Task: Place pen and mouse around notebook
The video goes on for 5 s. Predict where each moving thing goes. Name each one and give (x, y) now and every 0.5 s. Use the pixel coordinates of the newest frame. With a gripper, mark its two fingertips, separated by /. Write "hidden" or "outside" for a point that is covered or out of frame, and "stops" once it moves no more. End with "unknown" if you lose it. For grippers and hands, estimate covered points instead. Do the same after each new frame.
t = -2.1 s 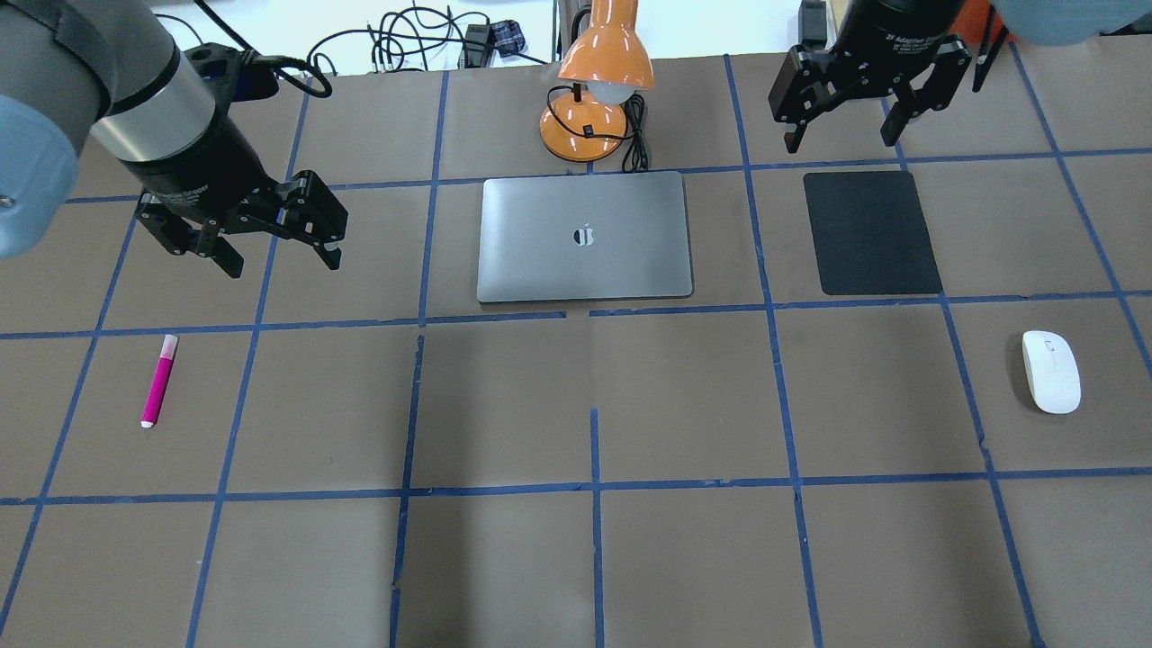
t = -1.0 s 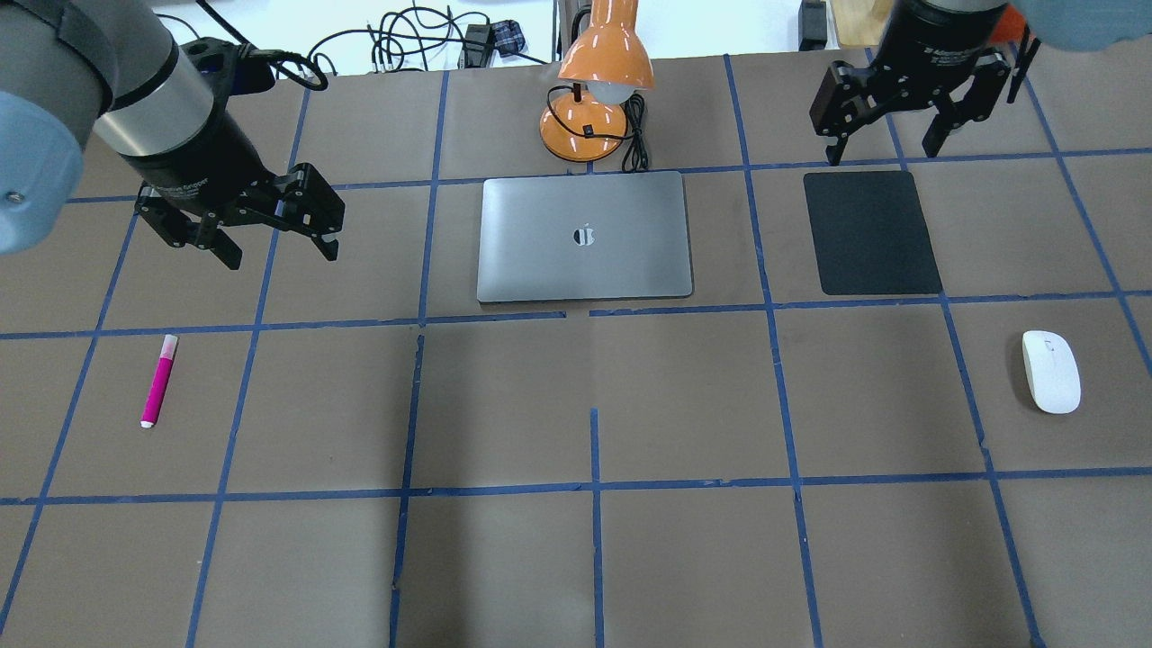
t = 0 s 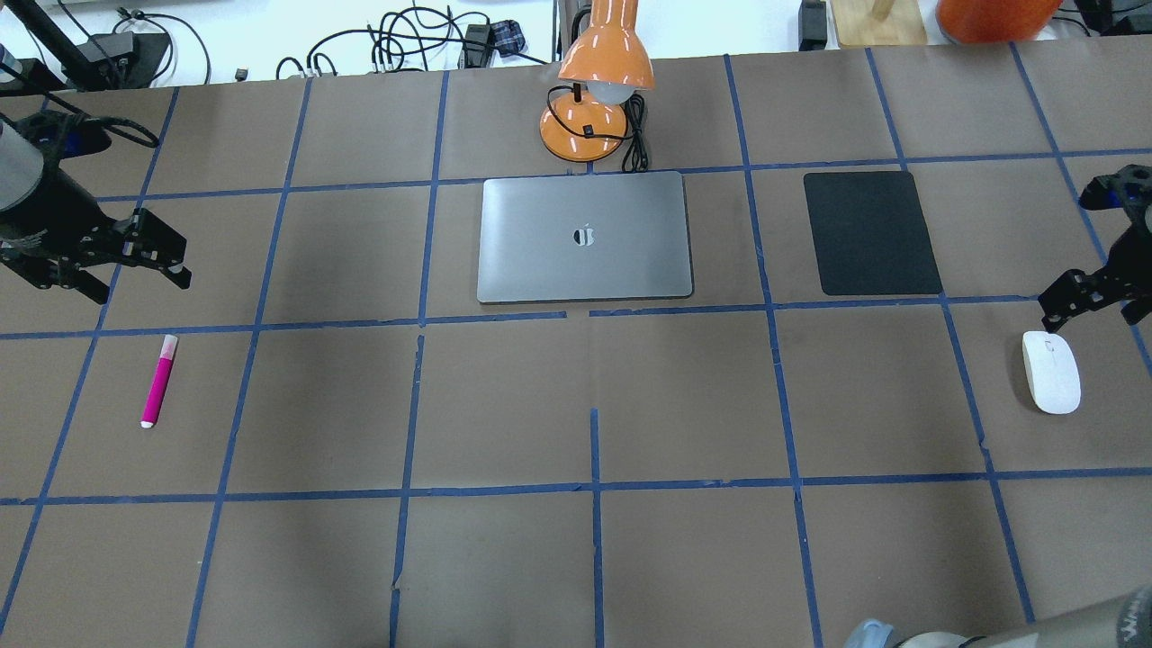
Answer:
pink marker pen: (158, 382) (158, 382) (158, 382) (158, 382) (158, 382) (158, 382) (158, 382) (158, 382) (153, 385) (140, 348) (224, 300)
white computer mouse: (1051, 371) (1051, 371) (1053, 368) (1061, 357) (1069, 346) (1004, 264) (931, 242) (869, 223) stops
robot's left gripper: (110, 298)/(186, 284) (67, 332)/(142, 321) (96, 347)/(166, 342) (115, 356)/(180, 353) (126, 359)/(187, 357) (134, 363)/(192, 360) (150, 367)/(187, 366) (154, 367)/(184, 366) (153, 371)/(163, 371) (135, 338)/(146, 336) (208, 287)/(219, 282)
robot's right gripper: (1052, 322)/(1127, 314) (1027, 345)/(1098, 338) (1017, 355)/(1086, 348) (1019, 364)/(1076, 358) (1038, 336)/(1084, 330) (962, 219)/(1006, 215) (863, 209)/(904, 208) (848, 211)/(895, 209) (845, 188)/(908, 184) (796, 165)/(872, 157) (817, 186)/(908, 178)

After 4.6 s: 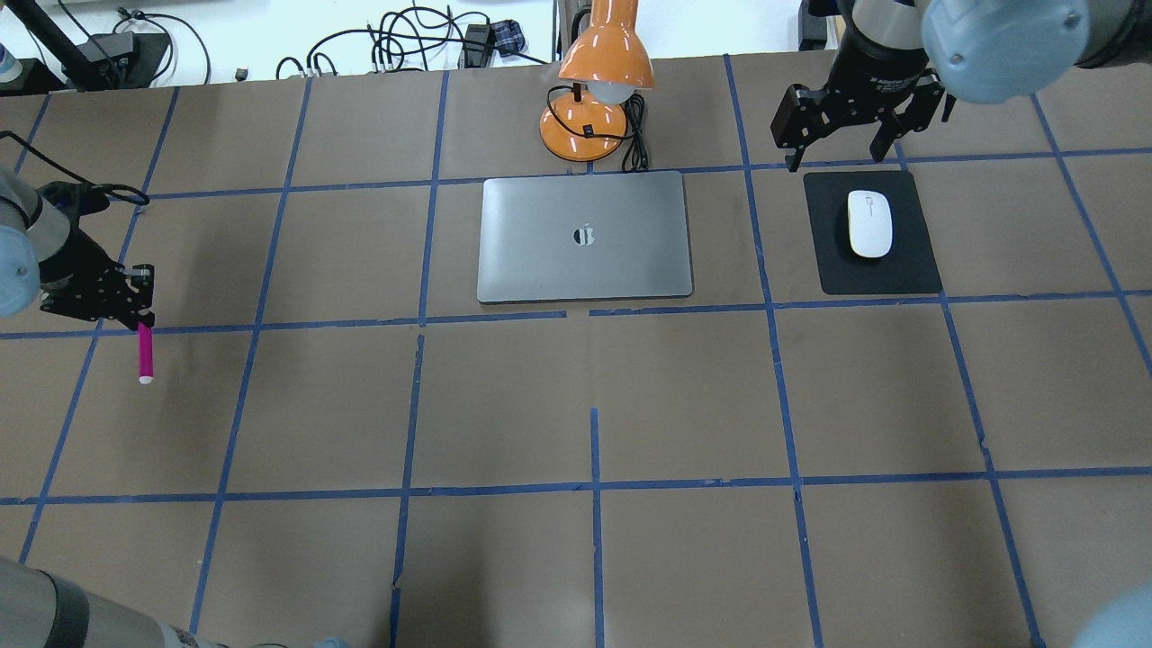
pink marker pen: (144, 337) (237, 294) (343, 292) (445, 298) (508, 314) (565, 330) (584, 341) (586, 346) (583, 358) stops
robot's left gripper: (140, 328)/(151, 325) (223, 284)/(234, 278) (345, 279)/(354, 271) (424, 295)/(431, 286) (490, 310)/(494, 301) (545, 332)/(549, 323) (566, 342)/(569, 333) (567, 348)/(569, 339) (565, 360)/(567, 351) (560, 363)/(569, 327) (497, 329)/(537, 280)
robot's right gripper: (795, 166)/(873, 157) (820, 189)/(912, 180) (835, 200)/(928, 190) (833, 199)/(925, 190) (823, 197)/(915, 189) (807, 187)/(897, 176) stops

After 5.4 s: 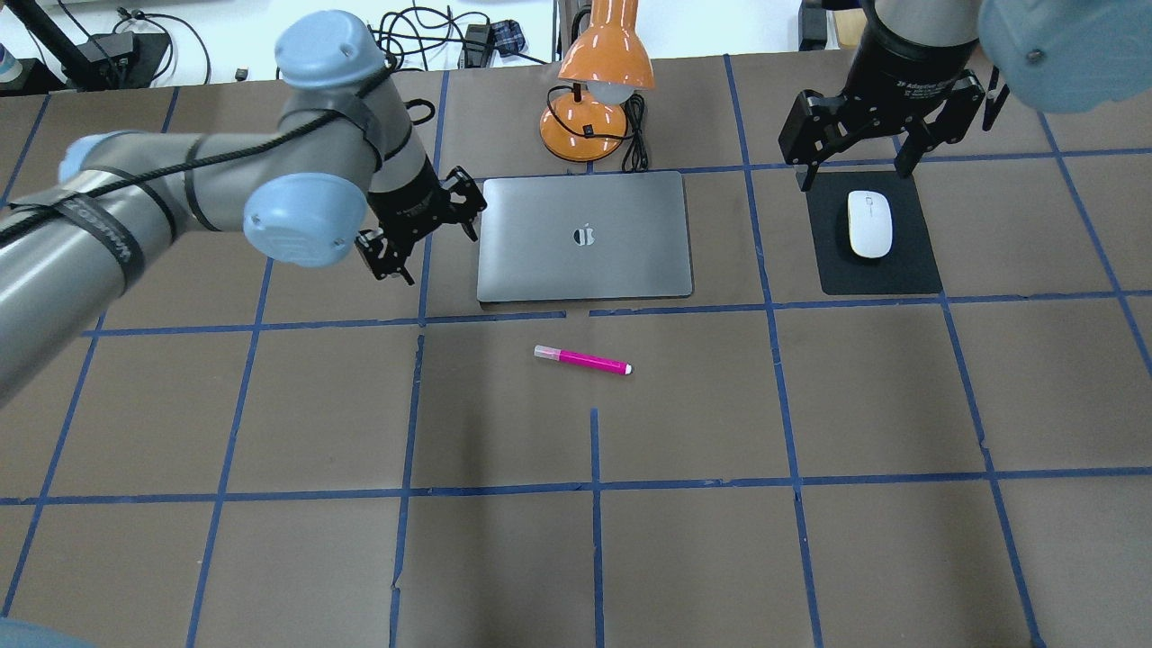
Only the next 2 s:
robot's left gripper: (412, 280)/(469, 240) (308, 227)/(384, 203) (280, 227)/(362, 207) (270, 244)/(354, 235) (249, 260)/(334, 251)

